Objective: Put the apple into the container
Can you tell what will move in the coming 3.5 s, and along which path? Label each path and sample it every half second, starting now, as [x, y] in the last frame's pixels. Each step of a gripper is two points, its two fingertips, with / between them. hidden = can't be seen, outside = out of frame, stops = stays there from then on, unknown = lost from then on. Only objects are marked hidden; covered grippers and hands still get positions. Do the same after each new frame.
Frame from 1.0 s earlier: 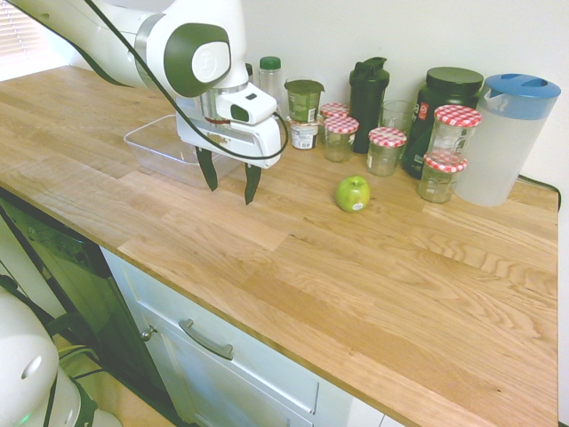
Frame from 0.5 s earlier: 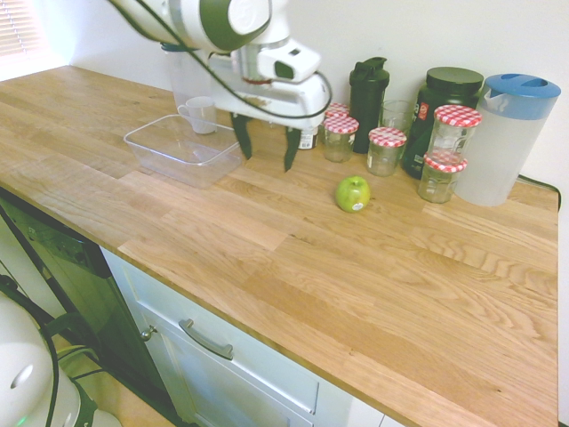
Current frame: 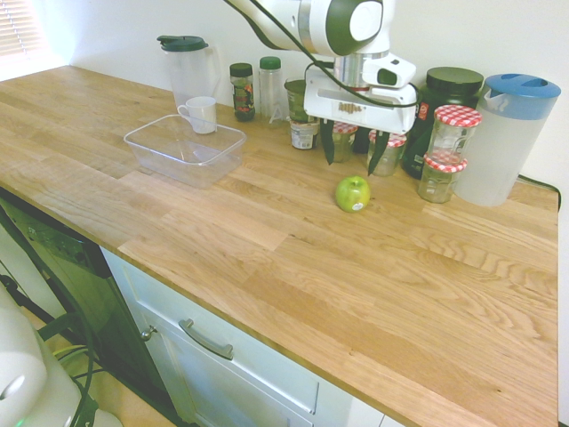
green apple: [352, 194] [352, 194] [352, 194] [338, 173] [276, 123] [190, 126] [183, 144] [182, 146]
gripper: [370, 169]/[333, 159] [375, 190]/[338, 180] [371, 199]/[335, 189] [365, 195]/[337, 187] [288, 112]/[259, 108] [204, 127]/[179, 123] [199, 148]/[176, 143] [201, 142]/[174, 137]

